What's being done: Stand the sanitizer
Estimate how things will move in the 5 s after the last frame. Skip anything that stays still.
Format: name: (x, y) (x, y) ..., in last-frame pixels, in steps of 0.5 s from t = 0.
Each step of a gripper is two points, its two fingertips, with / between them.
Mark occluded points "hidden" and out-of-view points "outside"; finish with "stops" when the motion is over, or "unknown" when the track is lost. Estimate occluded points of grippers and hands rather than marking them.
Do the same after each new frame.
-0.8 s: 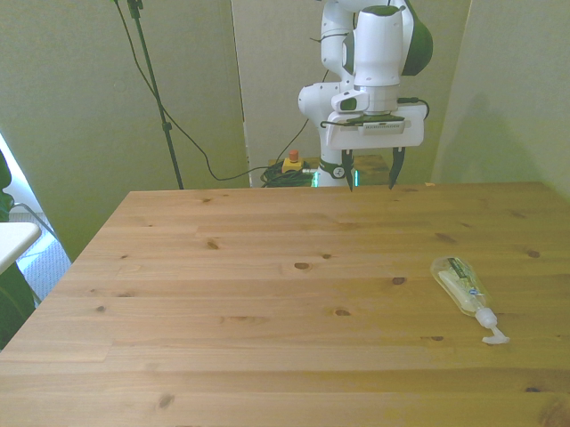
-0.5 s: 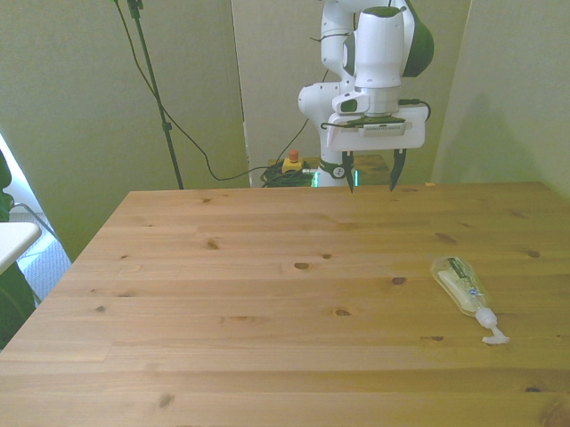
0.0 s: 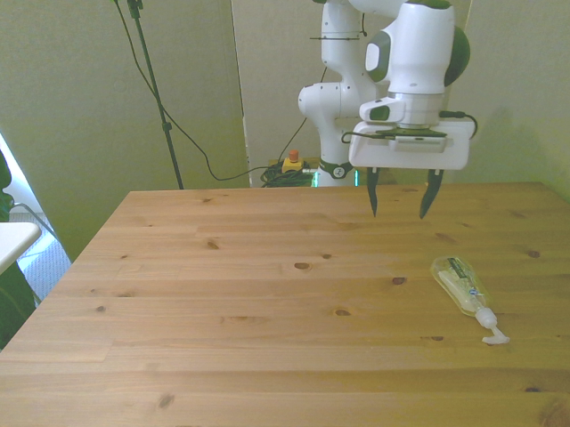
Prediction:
clear pump bottle with yellow liquid: (465, 293) (465, 293) (465, 293) (465, 293) (465, 293) (456, 294) (446, 296) (452, 295) (468, 292) (479, 290) (474, 294)
robot gripper: (375, 217)/(421, 220) (408, 259)/(457, 262) (441, 301)/(492, 305) (460, 328)/(511, 332) (460, 333)/(507, 335) (451, 333)/(487, 336) (439, 331)/(463, 336) (447, 322)/(466, 327) (467, 306)/(488, 314) (481, 290)/(504, 300) (474, 278)/(500, 288)

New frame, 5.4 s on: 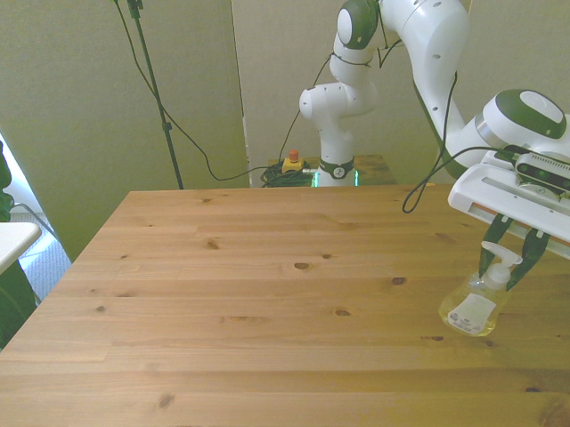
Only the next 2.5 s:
clear pump bottle with yellow liquid: (477, 297) (472, 311) (475, 314) (477, 318) (473, 323) (470, 324)
robot gripper: (480, 278)/(507, 290) (475, 294)/(500, 307) (480, 297)/(508, 310) (484, 283)/(531, 306) (466, 260)/(532, 292) (441, 249)/(506, 273)

